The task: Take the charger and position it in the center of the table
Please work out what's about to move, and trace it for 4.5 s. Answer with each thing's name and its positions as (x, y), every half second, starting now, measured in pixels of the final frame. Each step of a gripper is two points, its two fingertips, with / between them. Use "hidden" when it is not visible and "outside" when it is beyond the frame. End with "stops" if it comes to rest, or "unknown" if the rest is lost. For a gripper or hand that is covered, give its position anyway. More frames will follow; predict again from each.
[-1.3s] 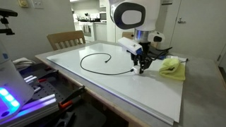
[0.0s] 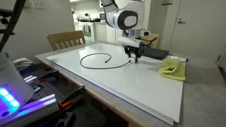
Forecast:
white charger with black cable: (106, 62) (103, 60) (101, 59) (100, 58) (99, 57) stops
gripper: (136, 62)/(130, 60) (133, 58)/(127, 57) (124, 51)/(119, 50) (123, 50)/(117, 50) (112, 46)/(107, 46) (109, 47)/(104, 47) (103, 47)/(99, 48) (107, 49)/(104, 51) (109, 49)/(104, 51) (114, 44)/(106, 47)

